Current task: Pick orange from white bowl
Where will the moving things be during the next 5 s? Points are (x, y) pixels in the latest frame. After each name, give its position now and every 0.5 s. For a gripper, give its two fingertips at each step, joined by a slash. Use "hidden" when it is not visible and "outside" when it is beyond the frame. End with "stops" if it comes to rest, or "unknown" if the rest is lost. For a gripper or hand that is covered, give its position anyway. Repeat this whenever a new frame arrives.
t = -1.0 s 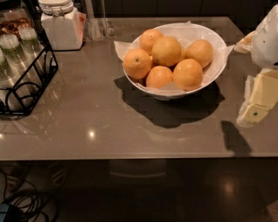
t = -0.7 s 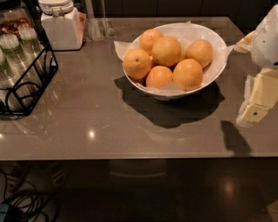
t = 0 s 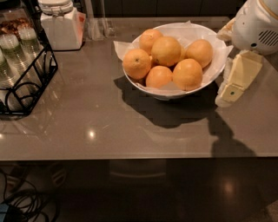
white robot gripper with cream fingers: (221, 103)/(218, 36) (214, 97)/(213, 42) (207, 91)/(208, 47) (199, 90)/(202, 40) (192, 89)/(200, 42) (189, 91)/(200, 48) (188, 94)/(200, 56) (186, 93)/(198, 57) (184, 91)/(195, 58) (184, 88)/(196, 56) (183, 88)/(195, 57)

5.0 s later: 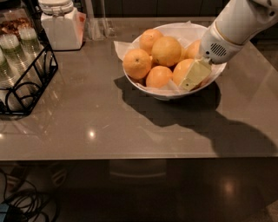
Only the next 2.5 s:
orange: (188, 75) (188, 75) (188, 75) (191, 73) (210, 65) (227, 59)
white robot gripper with cream fingers: (183, 88)/(195, 57) (182, 89)/(194, 58) (182, 89)/(193, 58) (184, 88)/(196, 57) (204, 81)/(214, 50) (220, 76)/(228, 44)

